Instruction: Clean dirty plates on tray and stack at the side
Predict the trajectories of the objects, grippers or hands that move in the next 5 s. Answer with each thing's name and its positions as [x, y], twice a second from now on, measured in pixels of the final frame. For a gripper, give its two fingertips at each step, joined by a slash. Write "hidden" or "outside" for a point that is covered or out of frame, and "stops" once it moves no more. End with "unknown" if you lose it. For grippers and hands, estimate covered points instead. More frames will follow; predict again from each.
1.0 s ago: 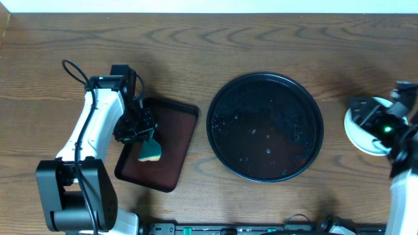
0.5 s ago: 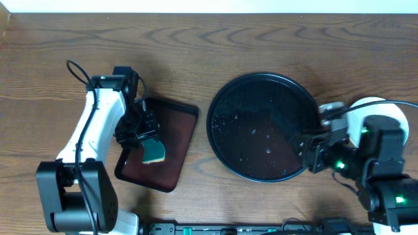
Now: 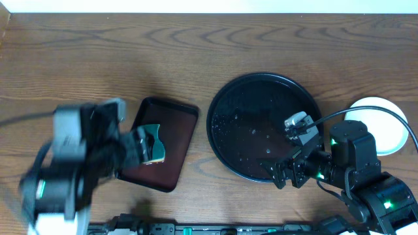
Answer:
robot's left gripper: [129, 129]/[154, 126] [121, 138]/[150, 137] [121, 138]/[150, 137] [121, 138]/[150, 137] [121, 138]/[150, 137] [121, 138]/[150, 137] [121, 138]/[150, 137] [121, 138]/[150, 137] [108, 117]/[139, 118] [112, 128]/[141, 129] [120, 129]/[147, 131]
robot's right gripper: [258, 159]/[284, 139] [258, 159]/[284, 138] [264, 164]/[291, 142] [297, 145]/[334, 131] [290, 143]/[325, 130] stops

